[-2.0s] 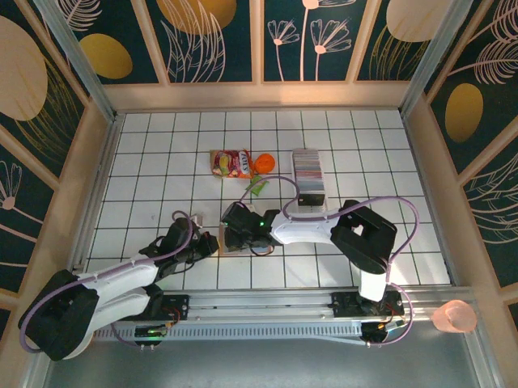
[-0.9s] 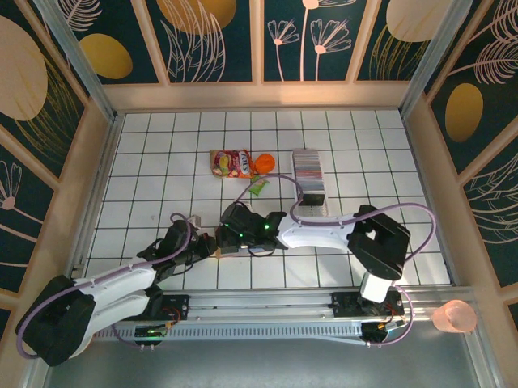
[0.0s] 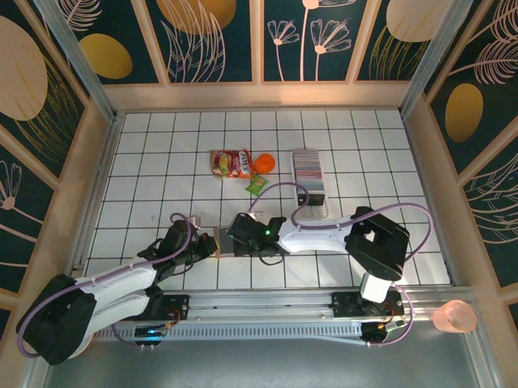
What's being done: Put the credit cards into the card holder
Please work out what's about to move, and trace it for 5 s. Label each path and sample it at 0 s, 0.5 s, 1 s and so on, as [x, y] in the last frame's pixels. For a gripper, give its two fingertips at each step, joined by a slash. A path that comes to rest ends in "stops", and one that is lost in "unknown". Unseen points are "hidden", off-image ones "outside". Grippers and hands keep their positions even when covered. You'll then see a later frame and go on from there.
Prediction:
robot's left gripper: [215, 244]/[215, 244] [215, 244]/[215, 244] [215, 244]/[215, 244] [215, 244]/[215, 244] [209, 237]/[209, 237] [206, 237]/[206, 237] [207, 241]/[207, 241] [209, 243]/[209, 243] [209, 243]/[209, 243] [209, 243]/[209, 243] [201, 241]/[201, 241]
robot's right gripper: [241, 247]/[260, 246] [236, 246]/[253, 245] [225, 244]/[242, 244] [217, 241]/[233, 242] [207, 233]/[220, 233] [235, 239]/[252, 240] [240, 246]/[257, 248] [230, 245]/[247, 246] [217, 241]/[233, 243] [209, 240]/[225, 242] [205, 238]/[219, 240]

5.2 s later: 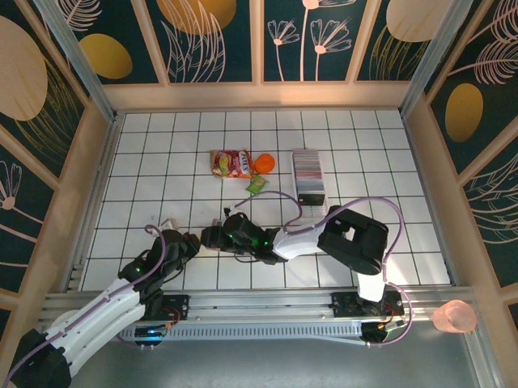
pink card holder with clear sleeves: [235, 238] [231, 236] [231, 236] [231, 236] [231, 236] [234, 237] [242, 240] [245, 240] [248, 241] stops
black credit card: hidden [220, 231] [220, 231] [220, 231] [220, 231] [223, 233] [231, 238] [234, 240] [236, 240] stops
robot's left gripper: [197, 239]/[197, 239] [181, 236]/[181, 236] [177, 237]/[177, 237] [185, 225]/[192, 220] [199, 224]/[208, 220] [208, 228]/[217, 225] [217, 240]/[226, 237] [223, 244]/[229, 242] stops
robot's right gripper: [204, 236]/[218, 238] [192, 220]/[205, 223] [180, 202]/[191, 204] [211, 197]/[225, 200] [243, 222]/[259, 225] [247, 229]/[263, 231] [254, 235]/[269, 237] [257, 243]/[270, 244] [254, 244]/[267, 245] [246, 241]/[261, 242] [242, 239]/[260, 242]

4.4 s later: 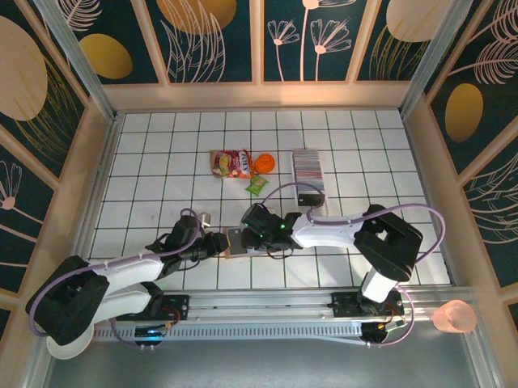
robot's left gripper: [224, 244]/[229, 242] [224, 244]/[228, 242] [224, 244]/[228, 242] [224, 244]/[228, 242] [211, 238]/[213, 237] [217, 235]/[219, 233] [222, 237]/[228, 234] [224, 239]/[231, 236] stops
robot's right gripper: [247, 241]/[261, 243] [243, 240]/[260, 242] [236, 236]/[261, 239] [231, 236]/[254, 237] [216, 241]/[235, 243] [242, 200]/[262, 193] [310, 198]/[321, 170] [312, 202]/[314, 175] [310, 194]/[310, 176] [311, 189]/[311, 177] [311, 190]/[312, 169]

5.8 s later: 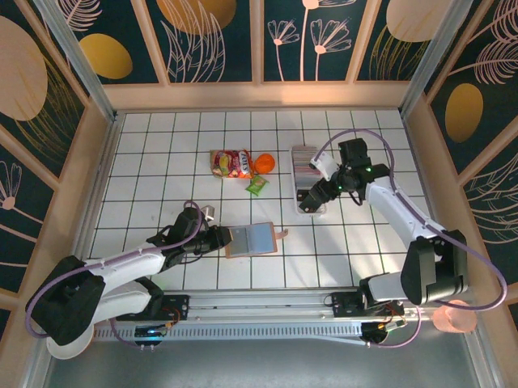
black credit card: [310, 204] [310, 204] [310, 203] [310, 201] [310, 191] [309, 181] [286, 168] [257, 154] [244, 158] [240, 159] [245, 172]
robot's left gripper: [227, 238]/[231, 236] [226, 237]/[230, 236] [226, 237]/[230, 236] [226, 237]/[230, 236] [226, 237]/[230, 236] [224, 225]/[231, 222] [228, 184]/[229, 180] [229, 170]/[228, 168] [229, 166]/[228, 164] [229, 164]/[229, 164] [231, 176]/[231, 176]
robot's right gripper: [313, 191]/[325, 179] [316, 197]/[327, 188] [316, 201]/[327, 194] [314, 202]/[322, 196] [314, 200]/[317, 198] [316, 189]/[316, 189] [289, 193]/[289, 193] [262, 169]/[262, 169] [251, 173]/[251, 173] [246, 173]/[246, 173] [253, 171]/[266, 169]

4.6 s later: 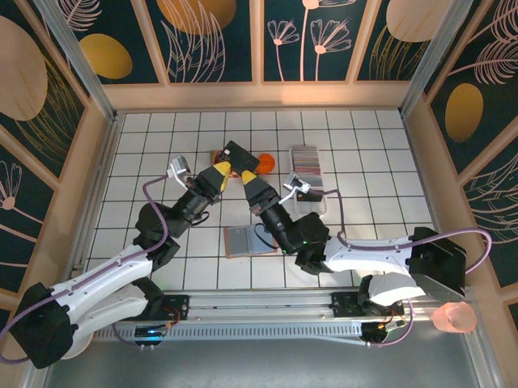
black credit card: [240, 159] [246, 175] [253, 192] [255, 194] [259, 220] [259, 232] [257, 234] [255, 236] [255, 236] [252, 236] [249, 237]
robot's left gripper: [228, 164]/[228, 164] [232, 178]/[232, 178] [243, 190]/[243, 190] [244, 194]/[244, 194] [233, 198]/[236, 198] [222, 236]/[222, 236] [223, 238]/[223, 238] [226, 241]/[226, 241] stops
robot's right gripper: [246, 173]/[246, 173] [254, 174]/[267, 170] [255, 192]/[261, 188] [259, 193]/[262, 191] [264, 209]/[264, 209] [263, 235]/[263, 235] [258, 232]/[258, 232] [256, 232]/[256, 232] [258, 233]/[258, 233] [255, 234]/[255, 234] [253, 235]/[253, 235]

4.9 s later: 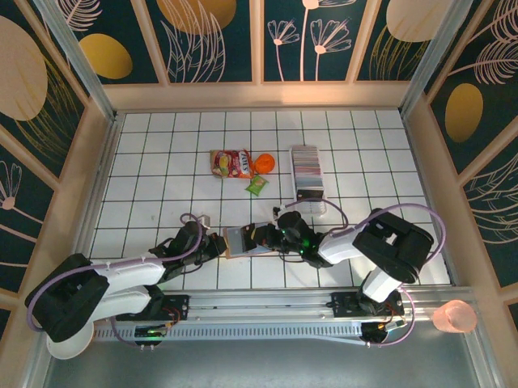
black credit card: [250, 237] [247, 239] [245, 240] [241, 241] stops
robot's right gripper: [253, 235]/[254, 235] [250, 236]/[250, 236] [246, 234]/[255, 237] [246, 237]/[251, 238] [240, 238]/[246, 239] [243, 234]/[252, 234] [255, 233]/[263, 233] [260, 242]/[270, 242] [257, 244]/[268, 244] [252, 244]/[263, 244] [242, 242]/[255, 242]

